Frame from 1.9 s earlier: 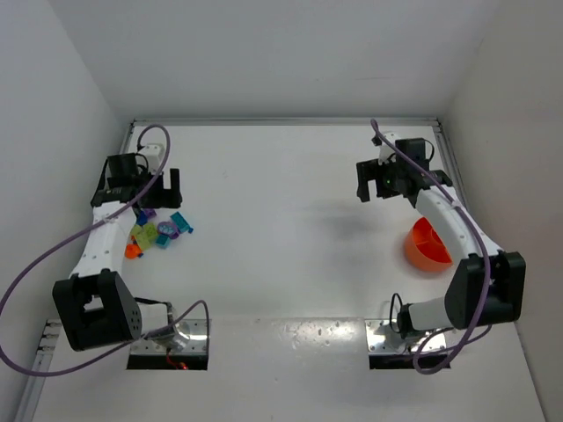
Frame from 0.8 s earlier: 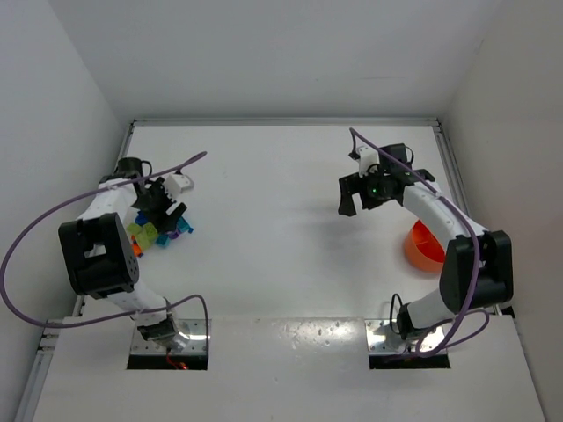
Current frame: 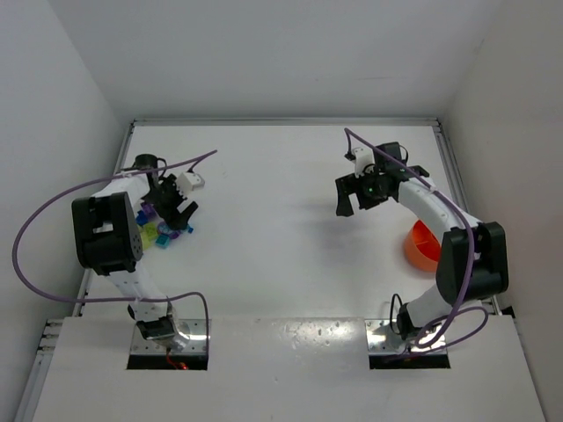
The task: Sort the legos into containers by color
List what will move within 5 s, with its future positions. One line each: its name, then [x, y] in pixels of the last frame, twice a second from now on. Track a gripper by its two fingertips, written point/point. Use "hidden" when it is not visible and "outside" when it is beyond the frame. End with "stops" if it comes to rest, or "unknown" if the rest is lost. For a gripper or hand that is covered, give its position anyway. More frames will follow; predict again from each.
long teal lego brick: [179, 222] [179, 222] [181, 222] [208, 172] [225, 179] [241, 197] [245, 201] [243, 201] [242, 202] hidden hidden
robot's left gripper: [172, 208]/[185, 227] [172, 208]/[184, 225] [179, 210]/[188, 223] [203, 164]/[213, 172] [224, 179]/[229, 177] [239, 197]/[243, 196] [241, 198]/[247, 198] [241, 197]/[247, 197] [238, 199]/[246, 198] [225, 192]/[236, 195] [217, 186]/[230, 199]
robot's right gripper: [338, 212]/[360, 203] [338, 212]/[361, 204] [333, 202]/[356, 198] [323, 175]/[345, 167] [287, 192]/[296, 162] [254, 212]/[256, 179] [245, 212]/[250, 186] [243, 203]/[250, 186] [244, 202]/[247, 194] [289, 203]/[293, 194] [378, 202]/[385, 196]

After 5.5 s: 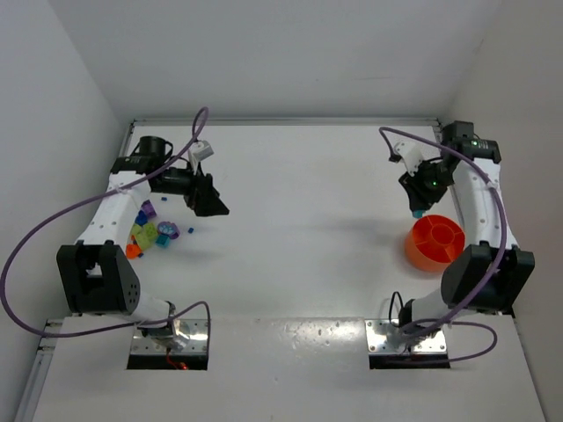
long teal lego brick: [418, 211] [423, 224] [422, 236] [420, 242] [419, 242] stops
robot's left gripper: [219, 195]/[228, 210] [218, 200]/[222, 214] [211, 196]/[216, 211] [200, 192]/[208, 207] [198, 190]/[207, 206] [196, 188]/[206, 204] [191, 185]/[201, 201] [151, 189]/[171, 197] [136, 201]/[152, 207] [156, 237]/[169, 243] [153, 234]/[171, 240]
robot's right gripper: [413, 207]/[418, 201] [420, 219]/[424, 213] [419, 232]/[422, 226] [416, 238]/[419, 232] [415, 240]/[418, 234] [414, 239]/[417, 233] [411, 233]/[419, 223] [401, 214]/[411, 206] [368, 191]/[379, 185] [358, 200]/[368, 195] [356, 202]/[366, 196]

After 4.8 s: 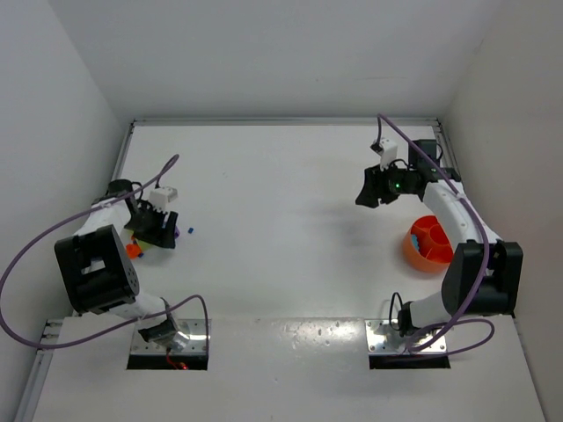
square teal lego brick: hidden hidden hidden [167, 241] [175, 233] [212, 217] [227, 212] [229, 213] [230, 215] [241, 217] [328, 194]
robot's left gripper: [158, 239]/[174, 245] [152, 234]/[170, 240] [155, 239]/[172, 244] [164, 240]/[173, 242] [175, 225]/[182, 229] [213, 215]/[218, 222] [227, 209]/[233, 216] [227, 211]/[233, 218] [226, 212]/[232, 218] [221, 208]/[234, 224] [201, 196]/[222, 214]
robot's right gripper: [357, 201]/[367, 196] [356, 202]/[366, 197] [356, 202]/[366, 197] [355, 203]/[366, 198] [320, 199]/[331, 197] [260, 181]/[270, 183] [234, 198]/[244, 202] [224, 204]/[234, 208] [224, 211]/[228, 212] [236, 215]/[239, 215] [325, 182]/[329, 181]

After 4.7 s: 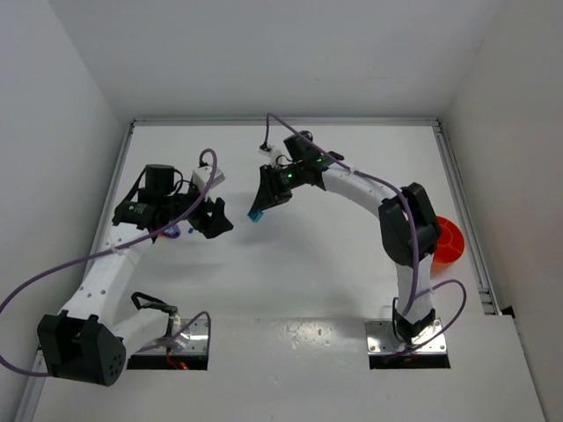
square teal lego brick: [255, 215] [358, 191] [409, 221] [415, 228] [421, 235] [423, 244] [421, 250] stops
robot's left gripper: [218, 208]/[232, 225] [200, 196]/[222, 213] [195, 195]/[218, 209] [195, 196]/[217, 211] [191, 198]/[214, 211] [186, 198]/[209, 211] [173, 194]/[200, 204] [171, 197]/[198, 208] [137, 207]/[166, 212] [106, 201]/[129, 203] [114, 217]/[134, 220]
robot's right gripper: [255, 208]/[258, 208] [362, 186]/[367, 184] [405, 216]/[410, 214] [418, 227]/[424, 224] [420, 235]/[425, 233] [418, 234]/[429, 230] [421, 207]/[432, 203] [430, 208]/[442, 203] [421, 214]/[432, 209] [416, 214]/[427, 209] [412, 214]/[424, 210]

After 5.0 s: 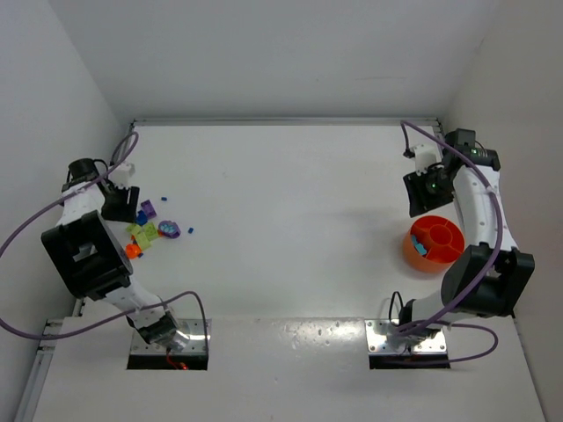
lime green lego brick: [135, 229] [135, 229] [135, 229] [135, 229] [144, 224] [169, 205] [191, 193] [196, 199] [203, 203] stops
robot's left gripper: [115, 218]/[135, 221] [127, 229]/[140, 230] [129, 228]/[142, 230] [131, 228]/[142, 229] [135, 226]/[145, 227] [164, 200]/[172, 203] [194, 190]/[195, 188] [198, 199]/[197, 194] [203, 201]/[203, 196] [209, 202]/[208, 197] [210, 204]/[209, 199]
robot's right gripper: [412, 214]/[424, 210] [410, 215]/[422, 211] [410, 214]/[421, 210] [410, 213]/[421, 209] [408, 209]/[419, 205] [388, 200]/[398, 193] [322, 196]/[331, 178] [256, 214]/[261, 191] [232, 225]/[234, 200] [214, 219]/[219, 194] [199, 211]/[205, 185]

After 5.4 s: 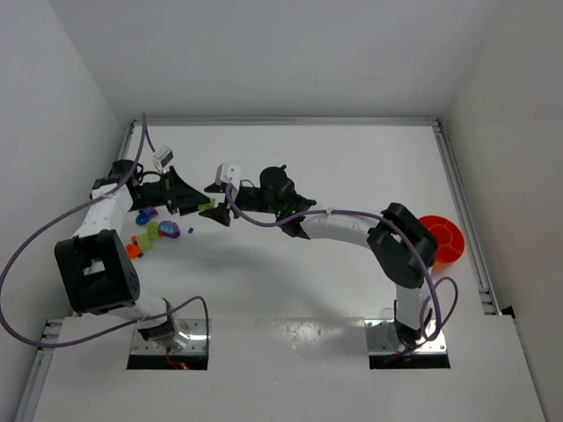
lime green lego brick: [208, 204] [209, 206] [267, 193] hidden hidden [427, 215] [427, 218] [427, 222] [426, 226] stops
robot's left gripper: [210, 204]/[209, 199] [210, 206]/[209, 200] [198, 204]/[199, 200] [196, 193]/[203, 201] [188, 182]/[204, 198] [188, 180]/[205, 194] [188, 179]/[205, 193] [189, 181]/[206, 194] [189, 181]/[206, 194] [188, 181]/[206, 194] [157, 208]/[180, 214]
robot's right gripper: [200, 211]/[205, 191] [201, 209]/[204, 197] [249, 208]/[253, 197] [350, 183]/[359, 177] [408, 190]/[418, 188] [416, 204]/[425, 203] [417, 212]/[425, 211] [419, 216]/[427, 215] [420, 217]/[428, 216] [419, 216]/[431, 214] [392, 201]/[403, 196]

